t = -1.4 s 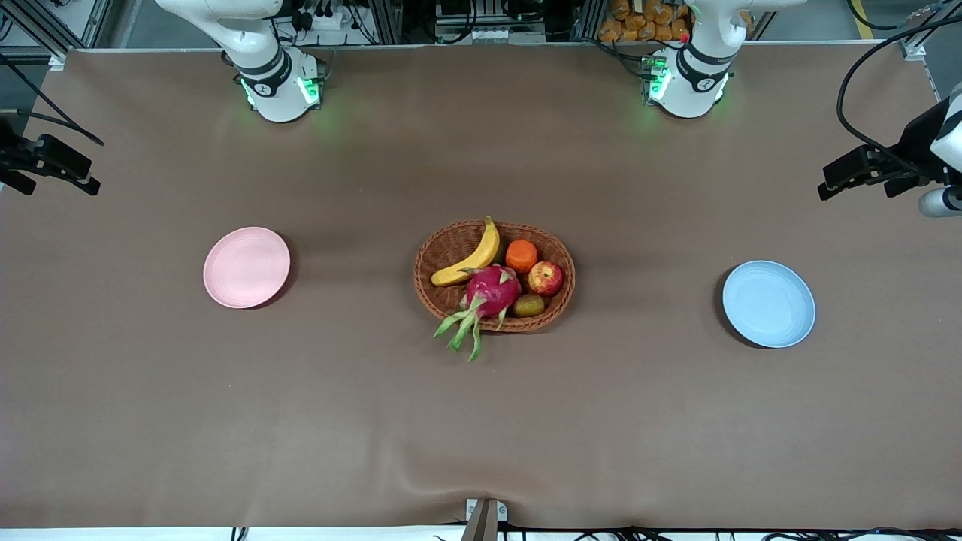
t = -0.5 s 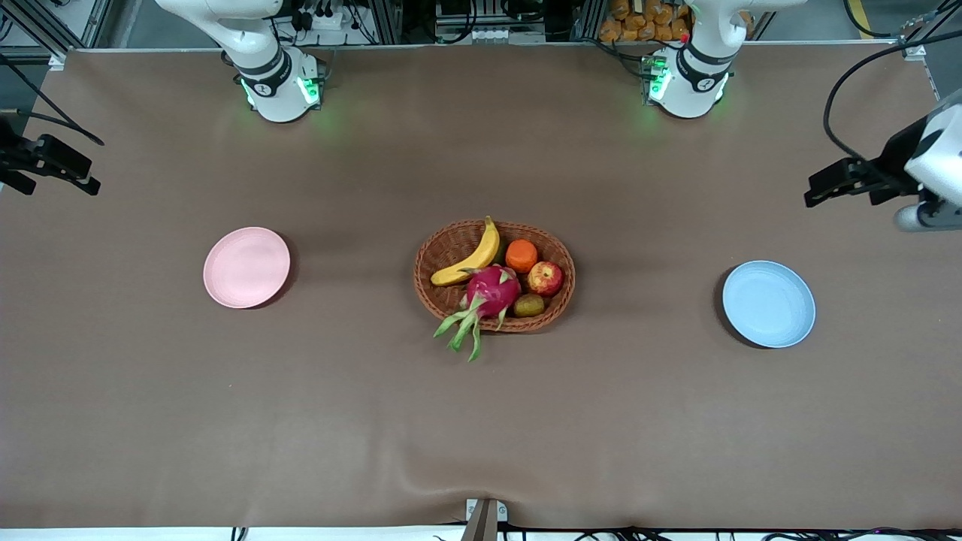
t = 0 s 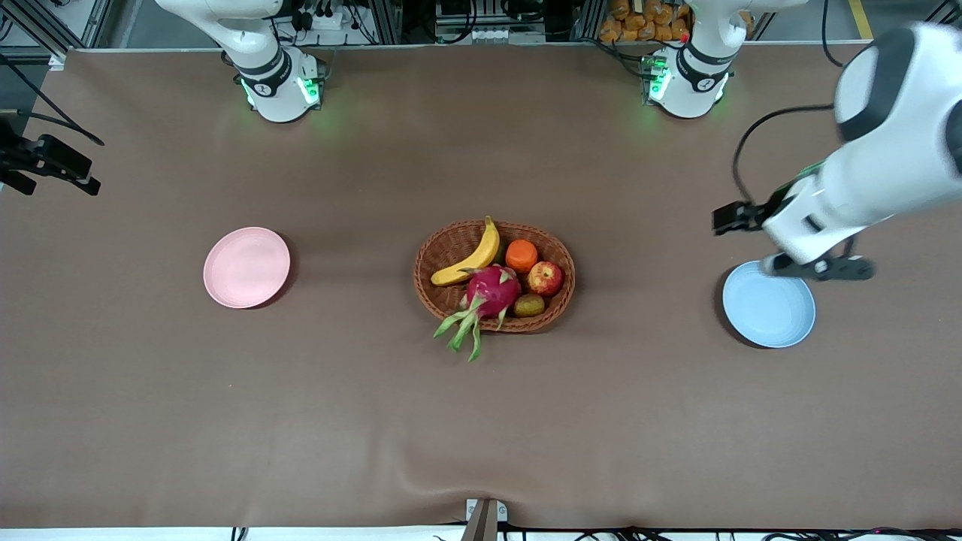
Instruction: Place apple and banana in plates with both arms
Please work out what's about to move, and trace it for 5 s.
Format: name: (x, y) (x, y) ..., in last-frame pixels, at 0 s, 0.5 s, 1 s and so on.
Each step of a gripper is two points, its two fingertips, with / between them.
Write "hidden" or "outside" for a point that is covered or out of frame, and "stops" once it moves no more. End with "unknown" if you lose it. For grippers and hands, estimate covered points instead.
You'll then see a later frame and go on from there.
red apple: (546, 278) (546, 278) (546, 278) (546, 278) (546, 278) hidden hidden hidden hidden (598, 248) (697, 258)
robot's left gripper: (716, 232)/(771, 234) (644, 260)/(694, 260) (586, 276)/(633, 273) (546, 286)/(588, 278) (531, 288)/(572, 279) (525, 286)/(565, 278) (525, 286)/(564, 278) (524, 285)/(560, 278) (531, 280)/(561, 274) (571, 259)/(606, 254) (676, 270)/(715, 270)

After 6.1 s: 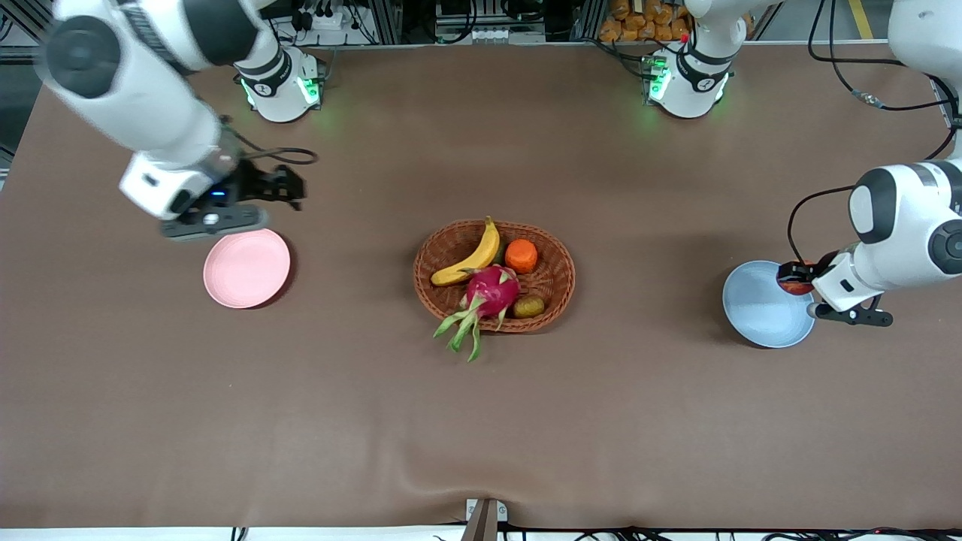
red apple: (797, 280) (775, 292) (767, 296) stops
yellow banana: (473, 258) (473, 258) (473, 258) (473, 258) (473, 258) (473, 259) (473, 260) (473, 262) (451, 262) (395, 260) (338, 261)
robot's left gripper: (783, 278)/(816, 282) (765, 292)/(796, 298) (757, 293)/(787, 300) (756, 297)/(796, 305) (758, 304)/(803, 316) (761, 303)/(811, 317) (777, 299)/(831, 313) (790, 256)/(850, 268) (835, 208)/(899, 216) (852, 169)/(920, 176) (856, 170)/(921, 174)
robot's right gripper: (238, 215)/(293, 205) (352, 223)/(403, 221) (424, 230)/(469, 232) (462, 229)/(504, 232) (467, 231)/(507, 235) (470, 237)/(508, 241) (477, 241)/(504, 244) (485, 244)/(501, 245) (475, 237)/(492, 239) (417, 232)/(436, 235) (339, 242)/(359, 245)

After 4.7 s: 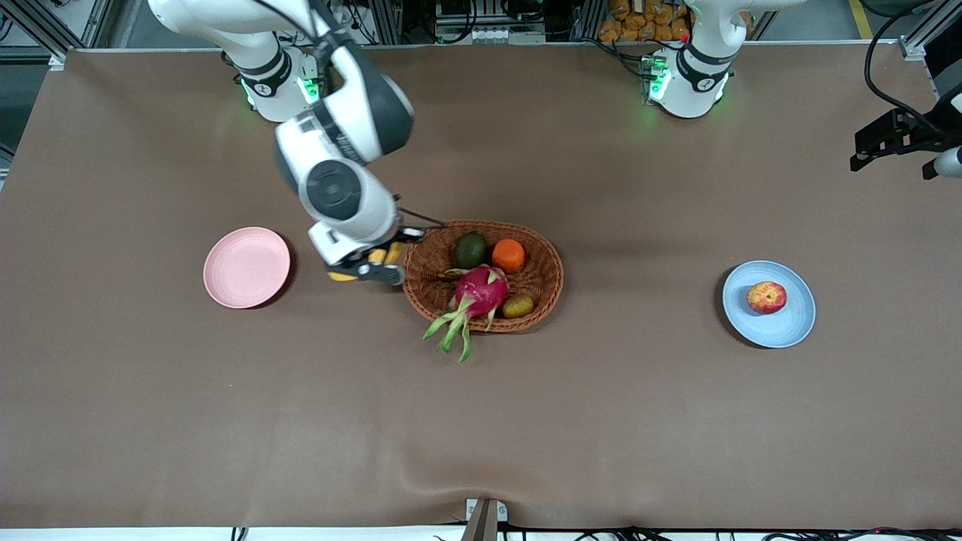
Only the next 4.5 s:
yellow banana: (373, 258) (313, 263) (262, 269) (252, 275) stops
robot's left gripper: (853, 167)/(920, 174) (854, 171)/(919, 170) (844, 171)/(908, 167) (841, 171)/(905, 168) stops
robot's right gripper: (385, 235)/(404, 238) (310, 249)/(330, 251) (272, 254)/(291, 256) (256, 257)/(274, 258) (258, 252)/(275, 252) (245, 252)/(280, 254) (221, 258)/(265, 260) (144, 265)/(197, 268) (76, 230)/(134, 229) (95, 195)/(150, 194)

